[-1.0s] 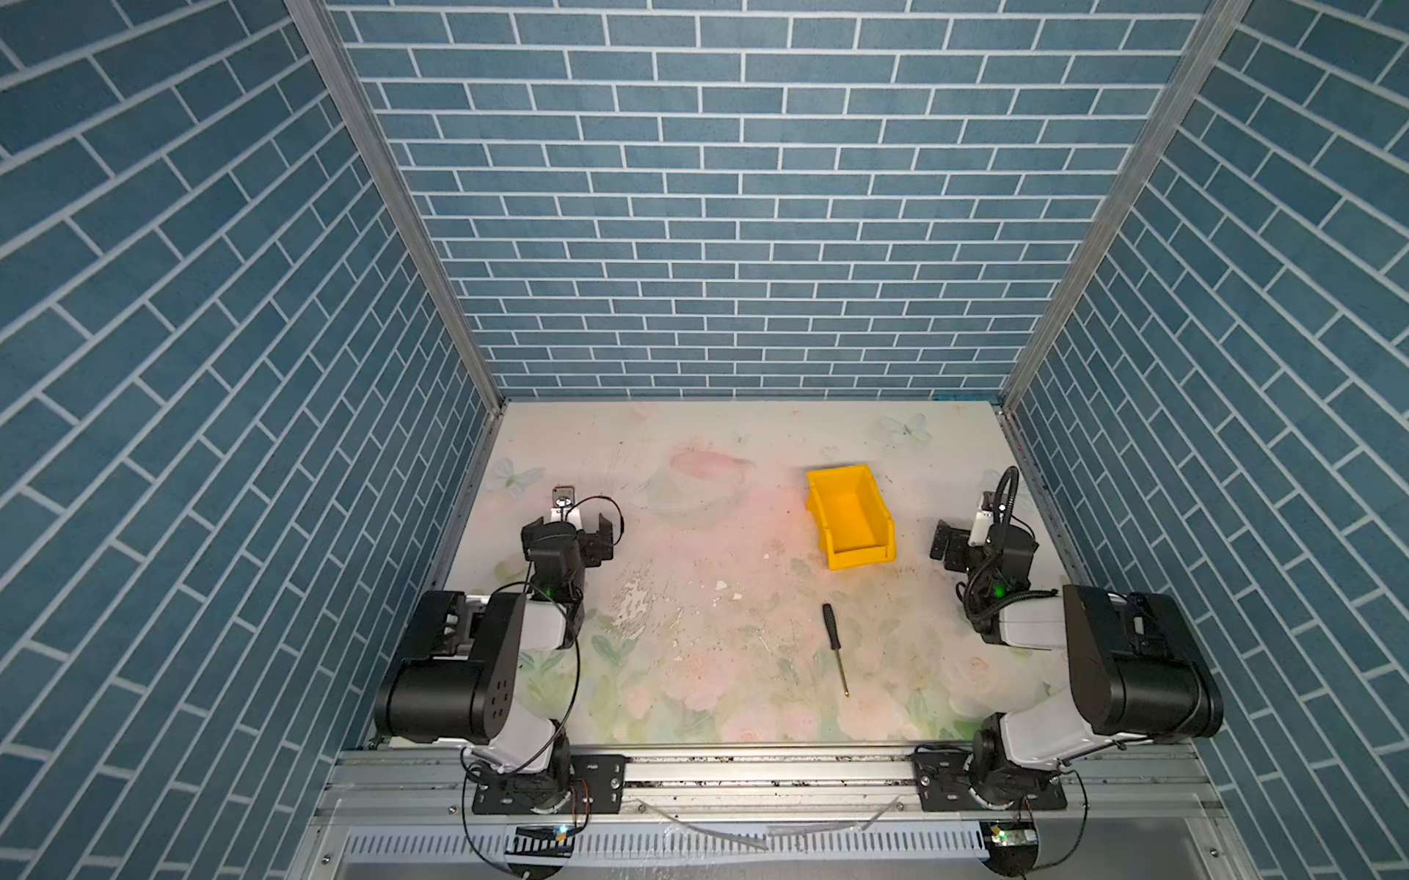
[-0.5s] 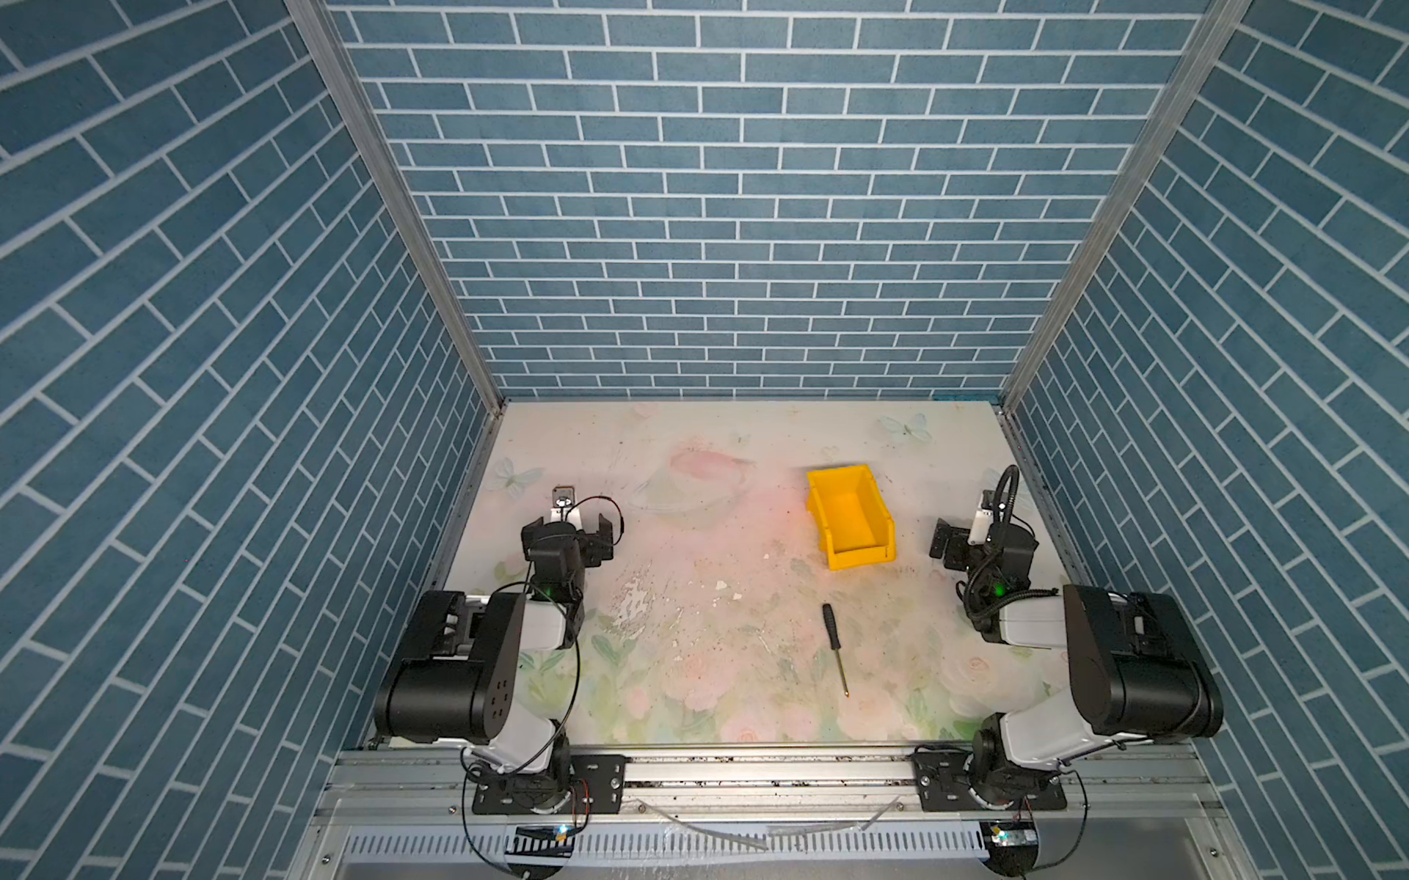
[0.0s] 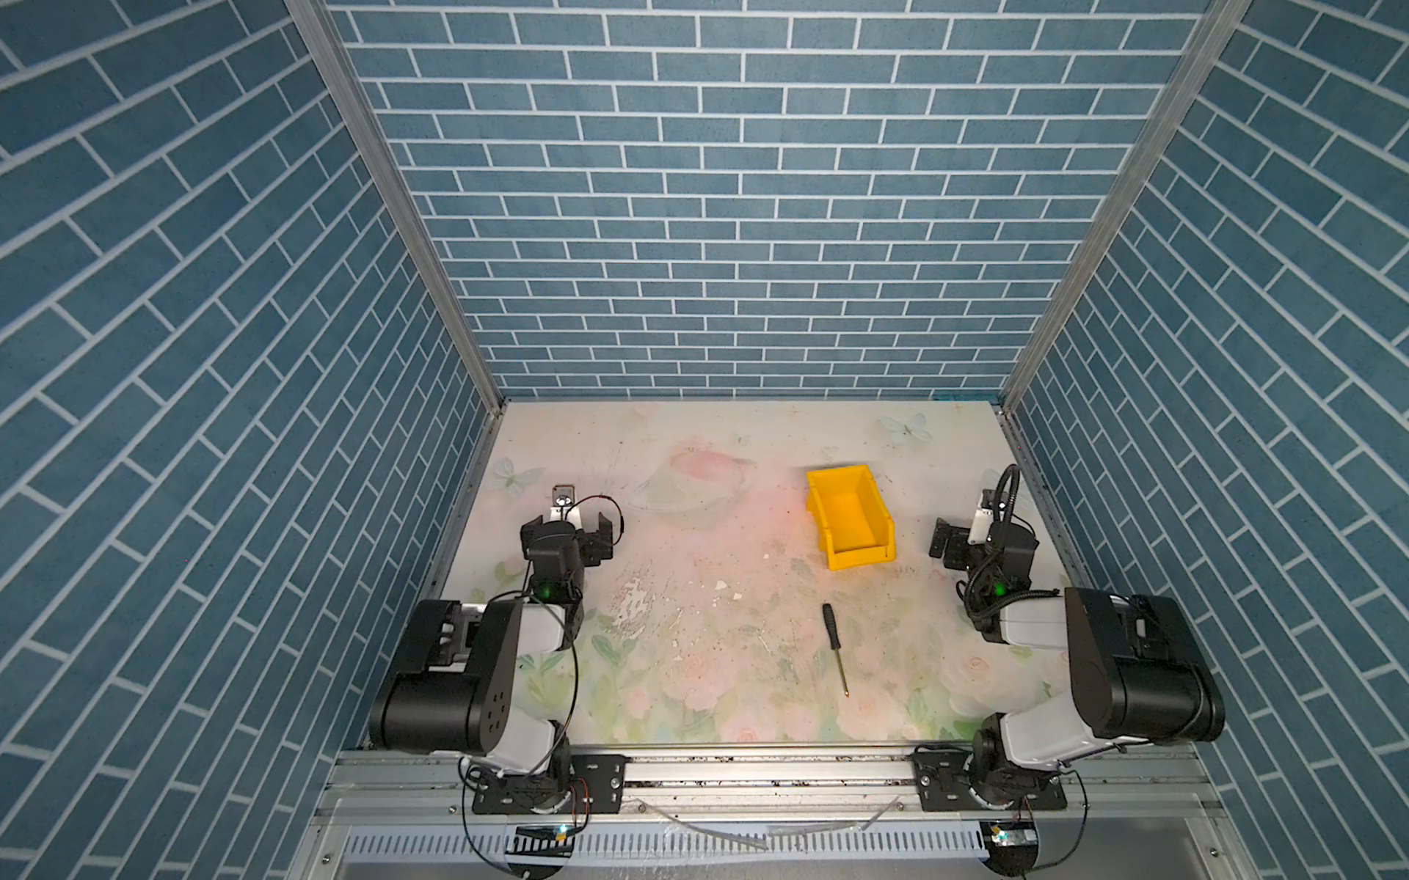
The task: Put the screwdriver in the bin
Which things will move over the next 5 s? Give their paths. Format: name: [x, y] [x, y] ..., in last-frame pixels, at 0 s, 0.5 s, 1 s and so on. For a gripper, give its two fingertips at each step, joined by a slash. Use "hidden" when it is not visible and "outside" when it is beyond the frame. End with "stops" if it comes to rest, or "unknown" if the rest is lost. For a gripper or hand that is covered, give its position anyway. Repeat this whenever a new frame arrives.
black-handled screwdriver: [834, 647] [834, 647] [834, 647] [834, 647] [835, 647] [837, 642] [838, 631] [841, 598] [863, 530] [859, 495] [849, 506]
left gripper: [526, 521]/[603, 515] [577, 493]/[649, 504] [630, 509]/[684, 546] [659, 550]/[699, 590] [663, 560]/[700, 601] [668, 563]/[705, 605] [681, 568]/[715, 611] [707, 576]/[737, 620] [731, 548]/[764, 587] stops
right gripper: [938, 521]/[1000, 524] [929, 502]/[995, 506] [872, 547]/[936, 552] [830, 593]/[885, 596] [820, 616]/[856, 616] [826, 619]/[843, 619] [826, 609]/[843, 609] [830, 579]/[848, 579] [852, 511]/[870, 511] [848, 477]/[865, 477] [838, 490]/[856, 490]

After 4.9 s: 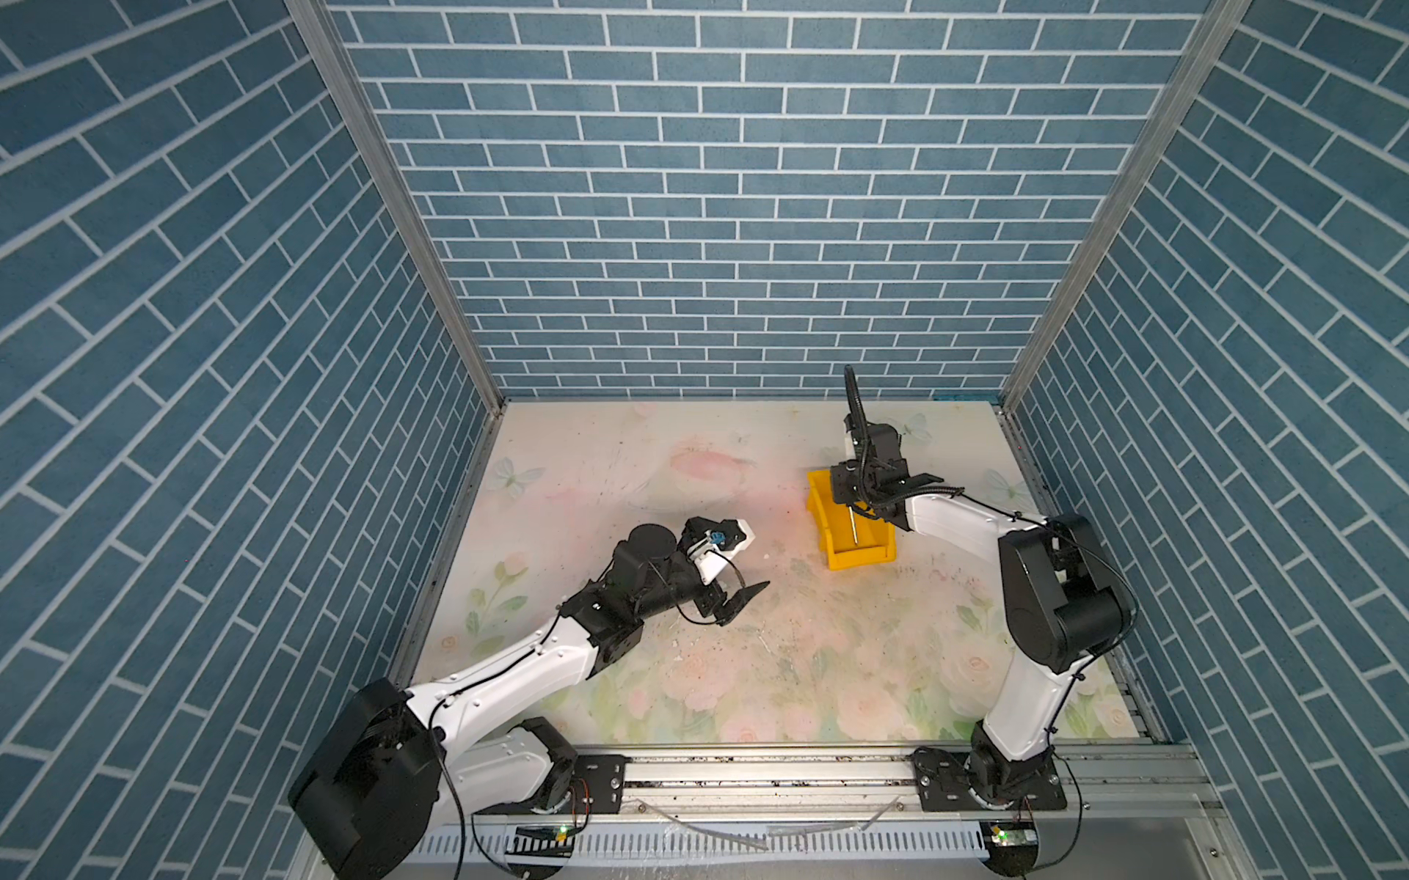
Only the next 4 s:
left gripper: [735, 543]/[771, 583] [729, 546]/[764, 585] [727, 549]/[762, 589] [673, 543]/[719, 572] [606, 534]/[666, 550] [539, 526]/[612, 528] [536, 522]/[607, 521] stops
right gripper: [839, 488]/[856, 488] [837, 497]/[854, 497] [833, 475]/[874, 479] [865, 484]/[915, 490] [906, 500]/[961, 508] [947, 517]/[1006, 526] stops

